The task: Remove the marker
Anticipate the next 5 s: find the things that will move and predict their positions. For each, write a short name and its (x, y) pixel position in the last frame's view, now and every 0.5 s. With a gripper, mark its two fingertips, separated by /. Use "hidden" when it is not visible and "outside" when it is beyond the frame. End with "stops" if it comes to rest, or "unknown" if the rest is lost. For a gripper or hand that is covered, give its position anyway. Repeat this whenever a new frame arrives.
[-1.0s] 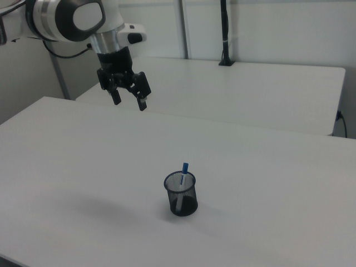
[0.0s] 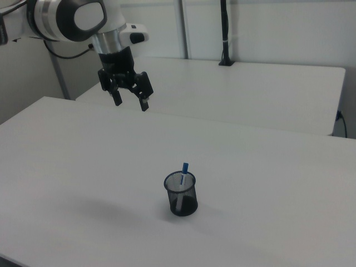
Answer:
blue and white marker: (182, 188) (182, 188) (182, 188) (182, 188) (185, 190) (179, 179) (166, 155) (157, 148) (157, 170) (158, 184) (159, 188)
black mesh pen holder: (181, 194) (181, 194) (181, 194) (181, 194) (186, 195) stops
gripper: (145, 109)/(121, 105) (156, 126)/(126, 124) (186, 146)/(157, 145) (199, 164)/(174, 162) (198, 171)/(182, 169) (193, 167)/(188, 166) (181, 120)/(176, 118) (163, 135)/(158, 133) (162, 161)/(157, 160) (167, 165)/(162, 164) (171, 174)/(165, 173)

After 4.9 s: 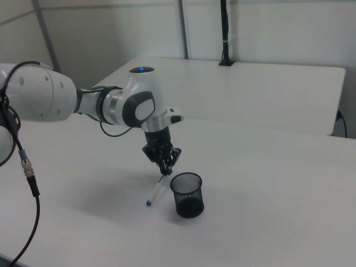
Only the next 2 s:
gripper: (170, 173)/(165, 172) (179, 161)/(158, 158) (165, 116)/(143, 111) (141, 107)/(119, 100) (143, 109)/(121, 101)

